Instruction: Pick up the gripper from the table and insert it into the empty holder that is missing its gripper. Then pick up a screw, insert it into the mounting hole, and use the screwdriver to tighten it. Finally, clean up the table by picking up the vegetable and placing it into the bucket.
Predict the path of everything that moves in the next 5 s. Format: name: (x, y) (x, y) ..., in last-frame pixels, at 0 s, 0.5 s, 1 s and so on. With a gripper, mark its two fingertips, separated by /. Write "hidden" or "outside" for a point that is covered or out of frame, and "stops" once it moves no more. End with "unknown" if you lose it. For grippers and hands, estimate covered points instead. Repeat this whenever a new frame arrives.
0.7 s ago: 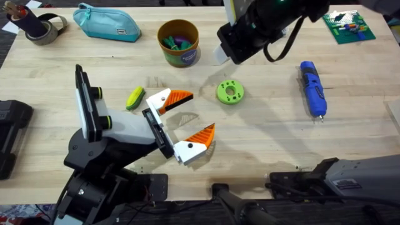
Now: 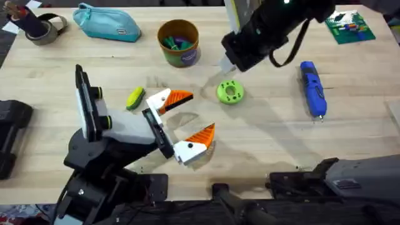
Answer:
robot's right gripper: (229, 69)/(229, 69) (249, 83)/(249, 83) (237, 98)/(266, 83) (226, 108)/(252, 95) (223, 106)/(247, 94) (226, 103)/(241, 96) (227, 101)/(239, 96) (227, 101)/(238, 96) (232, 99)/(234, 98) (233, 98)/(233, 98) (236, 85)/(236, 85)

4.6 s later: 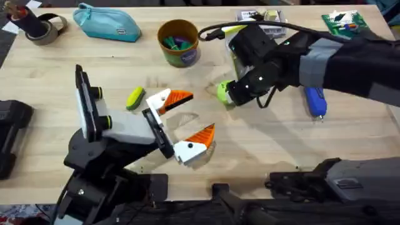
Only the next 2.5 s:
robot's right gripper: (233, 98)/(233, 98) (238, 76)/(238, 76) (252, 41)/(252, 41) (213, 57)/(213, 57) (195, 66)/(195, 66) (193, 67)/(193, 67)

